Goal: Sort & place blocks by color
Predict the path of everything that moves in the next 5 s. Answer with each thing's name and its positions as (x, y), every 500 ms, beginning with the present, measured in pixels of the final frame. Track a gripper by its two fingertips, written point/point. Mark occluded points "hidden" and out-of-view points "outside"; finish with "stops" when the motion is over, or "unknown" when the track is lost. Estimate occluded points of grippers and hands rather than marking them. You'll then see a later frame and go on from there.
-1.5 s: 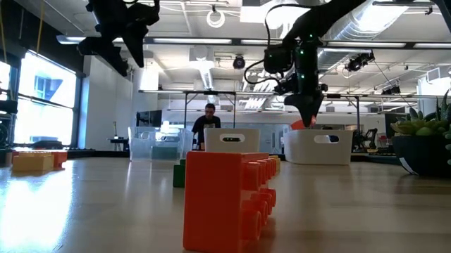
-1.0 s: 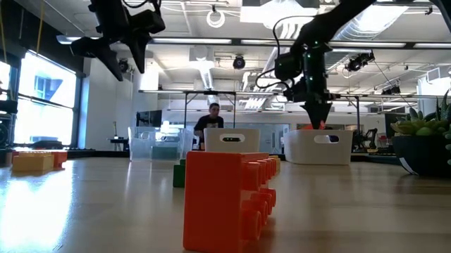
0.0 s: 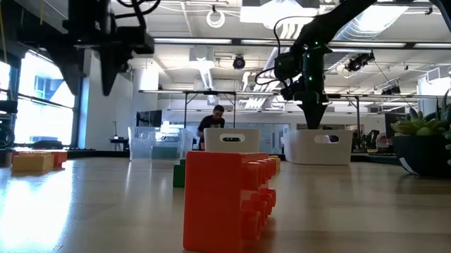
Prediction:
yellow toy block: (33, 163) (33, 163) (33, 163) (28, 162) (29, 157) (80, 133) (148, 108) (181, 83) (192, 64) (194, 55) (197, 51)
robot's left gripper: (72, 96)/(101, 97) (18, 116)/(56, 121) (17, 147)/(56, 148) (5, 166)/(42, 167) (22, 164)/(39, 166) (83, 139)/(96, 136) (156, 113)/(165, 106) (183, 93)/(189, 84) (196, 64)/(200, 55) (195, 62)/(198, 53) (202, 54)/(206, 45)
robot's right gripper: (311, 131)/(315, 130) (310, 131)/(314, 130) (310, 131)/(313, 130) (308, 131)/(312, 130) (310, 126)/(316, 126) (284, 104)/(293, 109) (266, 94)/(273, 101) (238, 77)/(246, 88) (207, 58)/(216, 67) (196, 41)/(206, 52) (196, 40)/(206, 51)

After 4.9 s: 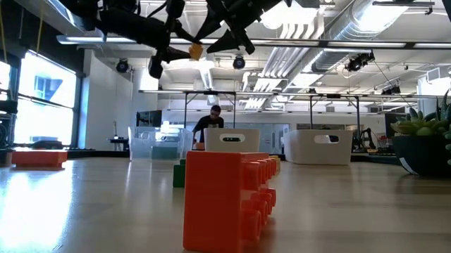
yellow toy block: (196, 51) (202, 52) (208, 53) (210, 53) (221, 67) (236, 89) (237, 106) (232, 122) (227, 138) hidden hidden
robot's left gripper: (198, 55)/(202, 46) (209, 56)/(214, 48) (212, 56)/(216, 47) (211, 56)/(215, 47) (216, 68)/(221, 59) (219, 84)/(224, 74) (212, 66)/(215, 57) (184, 68)/(187, 62) (149, 89)/(151, 85) (115, 98)/(116, 96) (85, 91)/(85, 89)
robot's right gripper: (195, 40)/(206, 50) (200, 44)/(212, 53) (206, 50)/(213, 56) (210, 54)/(214, 56) (219, 66)/(222, 67) (240, 90)/(243, 90) (235, 108)/(238, 109) (233, 120)/(237, 121) (231, 119)/(240, 122) (220, 114)/(230, 118) (203, 89)/(213, 96)

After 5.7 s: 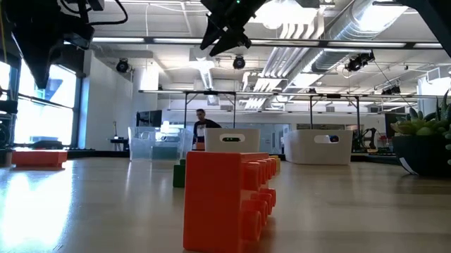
long red toy block: (39, 159) (39, 159) (39, 159) (39, 159) (39, 159) (39, 159) (39, 159) (42, 155) (85, 125) (136, 86) (175, 57)
robot's left gripper: (42, 87)/(40, 81) (37, 98)/(30, 96) (53, 107)/(47, 104) (51, 129)/(43, 130) (41, 141)/(29, 145) (35, 150)/(21, 155) (34, 158)/(20, 163) (31, 159)/(23, 160) (79, 133)/(74, 131) (139, 97)/(138, 90) (178, 70)/(179, 61)
robot's right gripper: (202, 49)/(210, 55) (206, 54)/(214, 59) (208, 55)/(216, 60) (208, 56)/(216, 61) (209, 57)/(217, 61) (211, 58)/(218, 63) (212, 60)/(220, 64) (212, 59)/(219, 64) (209, 55)/(216, 63) (202, 42)/(207, 53) (194, 29)/(199, 44)

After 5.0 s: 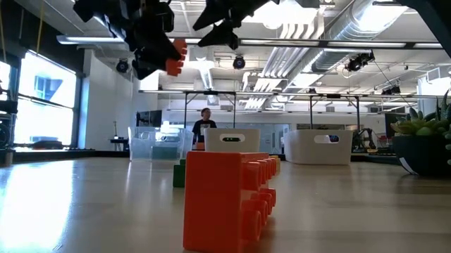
long red toy block: (175, 57) (190, 41) (201, 29) (202, 30) (222, 52) (270, 82) (299, 109) (311, 129) hidden hidden hidden
robot's left gripper: (178, 70)/(179, 61) (193, 59)/(194, 51) (206, 38)/(206, 30) (206, 39)/(207, 30) (201, 52)/(205, 40) (197, 58)/(202, 47) (196, 60)/(201, 50) (192, 66)/(197, 56) (192, 66)/(197, 56) (192, 66)/(197, 57) (180, 80)/(185, 72)
robot's right gripper: (194, 29)/(199, 44) (188, 6)/(188, 29) (189, 9)/(190, 32) (190, 18)/(191, 27) (207, 39)/(208, 47) (261, 81)/(262, 83) (294, 116)/(296, 114) (303, 135)/(307, 134) (306, 135)/(312, 134) (311, 122)/(317, 121) (279, 85)/(284, 89)

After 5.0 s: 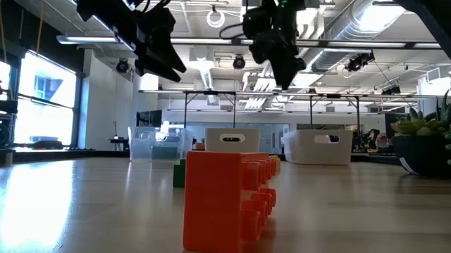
robot's left gripper: (180, 80)/(185, 72) (176, 83)/(181, 71) (172, 81)/(178, 64) (150, 82)/(153, 63) (147, 85)/(149, 66) (147, 86)/(151, 67) (146, 86)/(151, 67) (147, 86)/(151, 67) (147, 86)/(151, 67) (147, 86)/(151, 67) (149, 87)/(154, 69)
robot's right gripper: (279, 85)/(284, 89) (264, 68)/(266, 76) (270, 69)/(254, 76) (273, 105)/(254, 110) (297, 140)/(277, 143) (286, 152)/(270, 153) (279, 154)/(262, 155) (277, 154)/(261, 155) (274, 155)/(258, 156) (271, 134)/(257, 133) (272, 135)/(257, 134)

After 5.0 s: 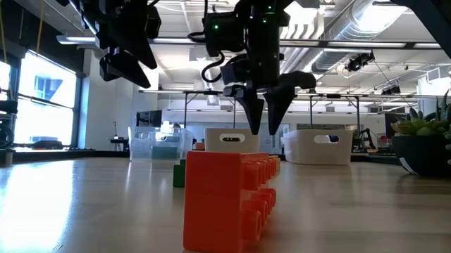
yellow toy block: (269, 165) (269, 165) (269, 165) (269, 165) (271, 165) (275, 158) (262, 132) (239, 107) (228, 107) (230, 126) (228, 141)
robot's left gripper: (149, 87)/(154, 69) (149, 87)/(154, 69) (149, 86)/(153, 70) (151, 86)/(153, 70) (150, 86)/(152, 71) (150, 86)/(152, 71) (150, 87)/(151, 73) (140, 80)/(139, 66) (109, 80)/(101, 65) (58, 79)/(34, 60) outside
robot's right gripper: (272, 135)/(257, 134) (271, 140)/(254, 139) (278, 144)/(259, 144) (279, 153)/(257, 151) (280, 171)/(261, 168) (279, 171)/(272, 169) (264, 136)/(261, 134) (230, 107)/(233, 106) (223, 111)/(229, 112) (224, 124)/(231, 126) (222, 123)/(232, 126)

